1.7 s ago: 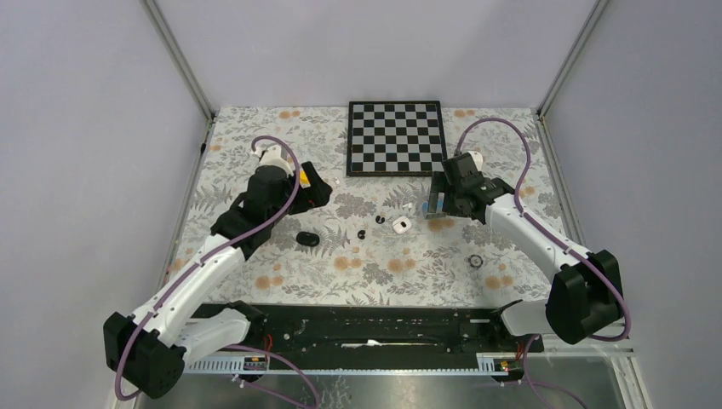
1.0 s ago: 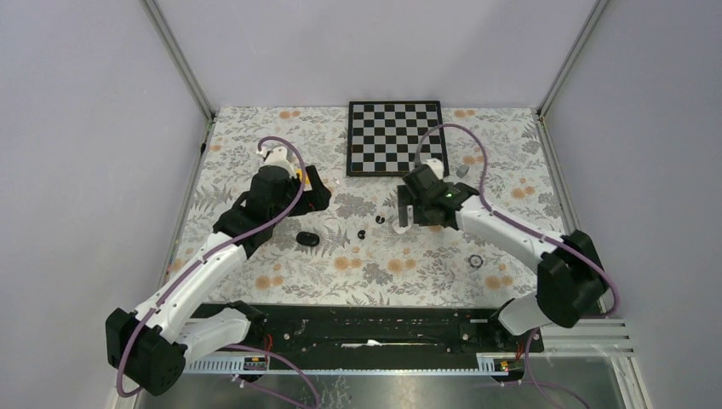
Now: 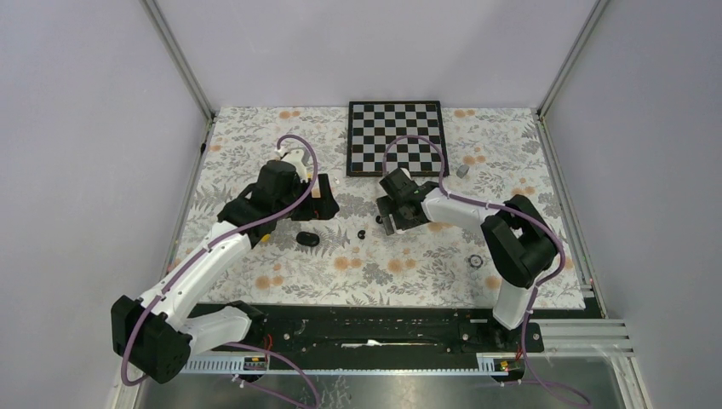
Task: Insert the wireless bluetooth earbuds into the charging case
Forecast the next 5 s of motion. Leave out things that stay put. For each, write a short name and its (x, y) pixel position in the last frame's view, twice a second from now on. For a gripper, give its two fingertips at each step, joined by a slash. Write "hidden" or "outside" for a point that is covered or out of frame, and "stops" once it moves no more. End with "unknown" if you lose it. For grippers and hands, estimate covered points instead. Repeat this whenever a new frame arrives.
white earbud charging case: (402, 225) (402, 225) (402, 225) hidden hidden hidden hidden (362, 247) stops
robot's left gripper: (308, 207)/(337, 207) (308, 211)/(338, 211) (308, 211)/(338, 211) (310, 213)/(334, 201) (353, 222)/(367, 207) (366, 224)/(376, 215) (376, 222)/(378, 219) (376, 222)/(380, 218) (342, 213)/(352, 203) (314, 214)/(330, 202) (312, 221)/(328, 208)
robot's right gripper: (393, 230)/(417, 222) (390, 230)/(410, 220) (394, 230)/(410, 223) (385, 232)/(400, 224) (369, 233)/(383, 223) (368, 234)/(381, 224) (371, 238)/(385, 228) (372, 240)/(386, 229) (374, 245)/(399, 236) (356, 245)/(384, 235) (358, 249)/(382, 245)

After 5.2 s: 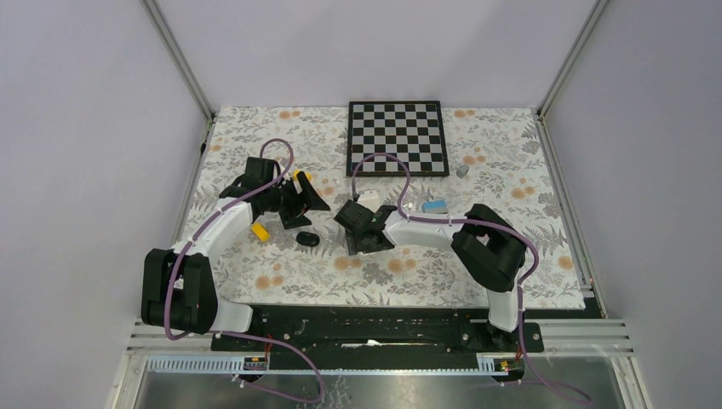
white earbud charging case: (362, 247) hidden hidden hidden hidden (369, 229) (367, 230) (359, 229) (357, 228) (355, 227) (364, 229)
robot's left gripper: (312, 221)/(329, 208) (316, 224)/(335, 209) (358, 241)/(373, 229) (375, 247)/(379, 244) (374, 240)/(377, 237) (368, 230)/(372, 226) (367, 228)/(370, 224) (364, 227)/(367, 222) (362, 229)/(365, 224) (361, 229)/(365, 223) (354, 231)/(366, 214)
robot's right gripper: (358, 248)/(381, 244) (369, 256)/(386, 248) (364, 250)/(380, 240) (365, 251)/(380, 241) (363, 251)/(389, 234) (382, 252)/(404, 228) (370, 241)/(387, 219) (361, 232)/(371, 219) (361, 231)/(367, 222) (361, 231)/(368, 222) (369, 228)/(375, 222)

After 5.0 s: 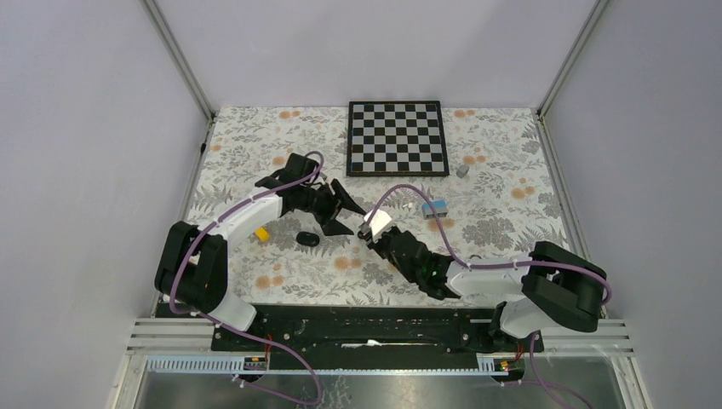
white earbud charging case: (364, 229) (378, 220) (391, 210) (388, 209) stops
robot's left gripper: (354, 231)/(366, 214) (344, 215)/(361, 192) (336, 207)/(357, 196) (354, 209)/(366, 201) (367, 205)/(376, 197) (380, 204)/(381, 194) (385, 210)/(387, 203) (385, 210)/(386, 209) (386, 208)/(387, 207) (386, 204)/(386, 202) (385, 206)/(383, 198)
robot's right gripper: (369, 228)/(376, 222) (386, 219)/(392, 215) (388, 217)/(392, 215) (382, 213)/(382, 213) stops

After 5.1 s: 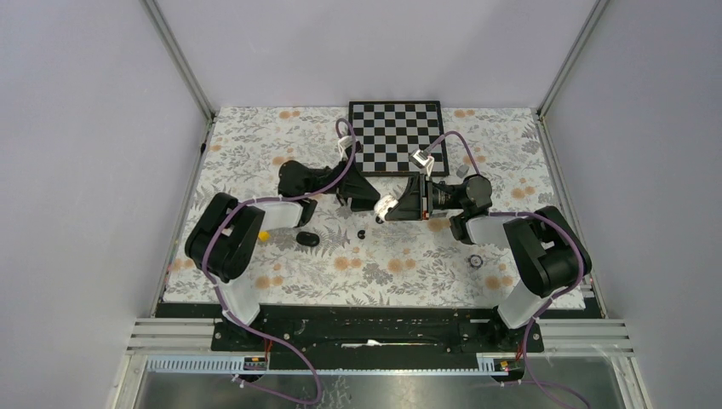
robot's left gripper: (385, 205)/(381, 195) (375, 174)/(382, 170) (369, 200)/(389, 202) (369, 202)/(388, 205) (370, 207)/(388, 212) (371, 206)/(391, 213) (358, 199)/(379, 203) (357, 187)/(371, 186) (361, 196)/(369, 190) (373, 200)/(373, 192) (382, 202)/(383, 197)

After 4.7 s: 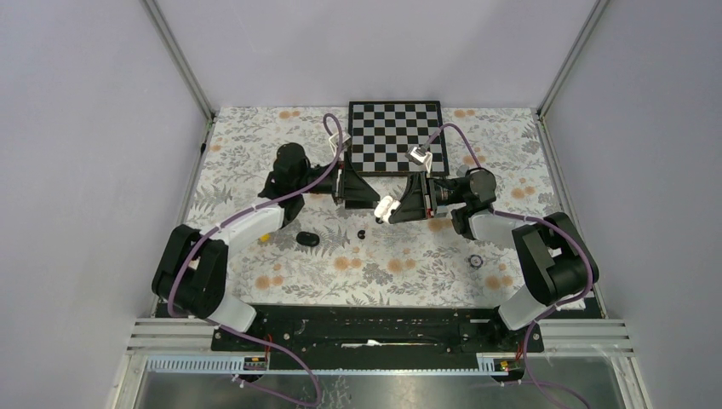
white earbud charging case: (386, 208) (386, 208) (386, 208) (382, 206) (379, 203) (371, 198) (366, 200) (361, 201) stops
robot's left gripper: (379, 204)/(381, 196) (383, 204)/(385, 199) (385, 205)/(386, 203) (385, 204)/(385, 204) (380, 201)/(380, 201) (359, 184)/(360, 184) (347, 182)/(348, 182) (353, 197)/(354, 197) stops
robot's right gripper: (388, 220)/(386, 220) (388, 220)/(386, 220) (388, 219)/(386, 219) (388, 220)/(386, 219) (391, 219)/(382, 219) (392, 221)/(388, 229) (387, 212)/(402, 216) (383, 212)/(395, 220) (371, 202)/(380, 212) (363, 199)/(372, 208) (361, 197)/(366, 203)

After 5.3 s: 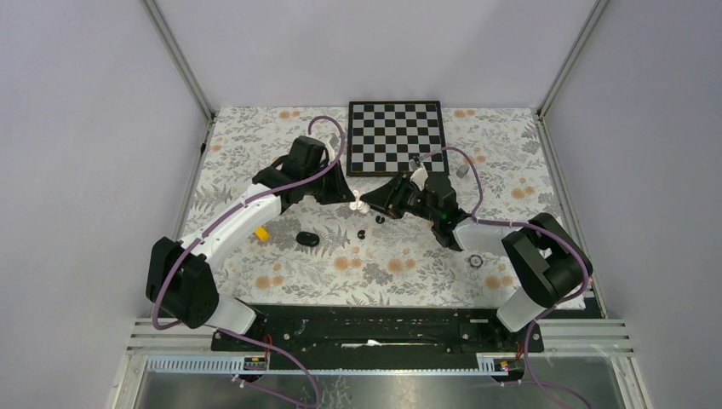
white earbud charging case: (360, 203) (360, 204) (377, 202) (384, 196) stops
robot's left gripper: (353, 199)/(354, 199) (337, 186)/(365, 183) (338, 183)/(363, 178) (359, 194)/(372, 184) (371, 192)/(379, 184) (380, 193)/(385, 187) (380, 194)/(384, 189) (381, 194)/(383, 191) (379, 193)/(382, 189) stops
robot's right gripper: (361, 198)/(365, 202) (360, 199)/(364, 202) (379, 198)/(380, 201) (387, 193)/(385, 196) stops

